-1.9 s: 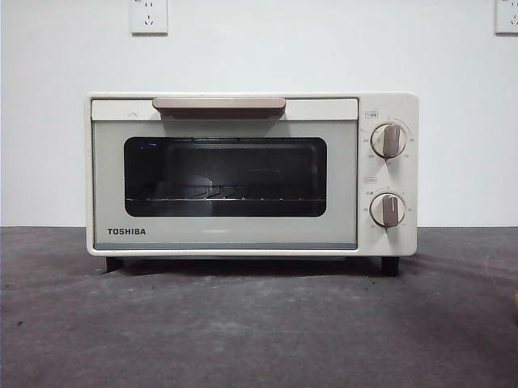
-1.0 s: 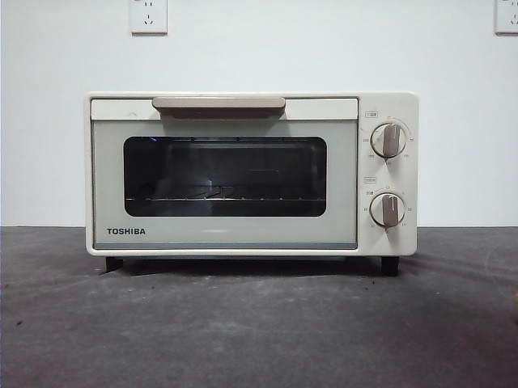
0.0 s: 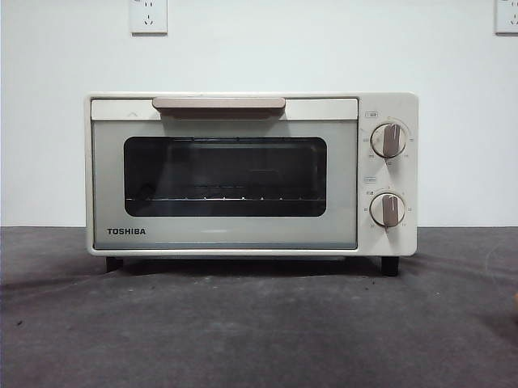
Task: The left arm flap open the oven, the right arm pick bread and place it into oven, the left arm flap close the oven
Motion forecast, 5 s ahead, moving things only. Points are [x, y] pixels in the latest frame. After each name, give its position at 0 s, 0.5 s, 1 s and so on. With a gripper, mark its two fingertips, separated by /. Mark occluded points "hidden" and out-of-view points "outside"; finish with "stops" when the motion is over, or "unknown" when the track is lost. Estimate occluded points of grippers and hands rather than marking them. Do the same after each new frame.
golden bread: [516, 301] [516, 301] [516, 301] [516, 301] [516, 301] hidden [507, 50] hidden hidden hidden hidden
left gripper: outside outside outside outside outside outside [168, 36]/[179, 23] [192, 64]/[200, 56] [208, 93]/[215, 88] [205, 106]/[212, 102] [192, 137]/[200, 132]

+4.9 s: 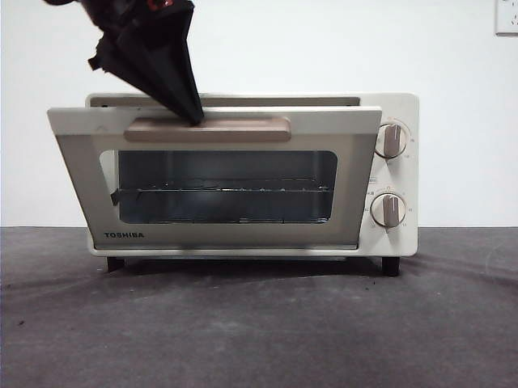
oven door with glass window: [219, 175] [213, 198] [212, 238] [210, 275] stops
golden bread: hidden hidden hidden [506, 5] [358, 54] [279, 118] [275, 156] [277, 162] [280, 171] [283, 184] [283, 186]
left gripper: [194, 124]/[202, 120] [182, 183]/[192, 176] [153, 107]/[164, 99] [126, 35]/[137, 27] outside outside outside outside outside outside outside
right gripper: outside outside outside outside [288, 45]/[306, 69] [277, 93]/[294, 112] [275, 138]/[291, 152] [271, 146]/[292, 160] [251, 144]/[300, 170] [245, 133]/[300, 166] [257, 40]/[321, 88]

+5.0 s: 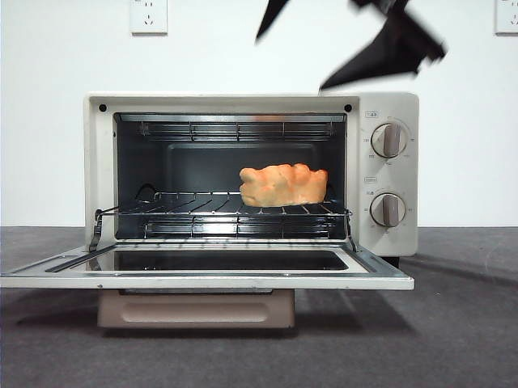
oven door with glass window: [210, 275] [210, 275] [210, 275] [210, 275] [210, 275] [210, 275] [214, 269] [213, 232] [222, 180] [224, 177] [226, 173]
golden bread: [283, 186] [283, 186] [283, 186] [283, 186] [283, 186] [283, 186] [286, 185] [286, 177] [285, 170] [284, 175] [282, 179]
left gripper: outside outside [50, 170]/[60, 160] [23, 237]/[32, 228] [9, 292]/[20, 282] [2, 310]/[10, 302] [5, 308]/[14, 301] [31, 280]/[40, 273] [82, 200]/[85, 195] [98, 156]/[100, 151] [113, 111]/[114, 106]

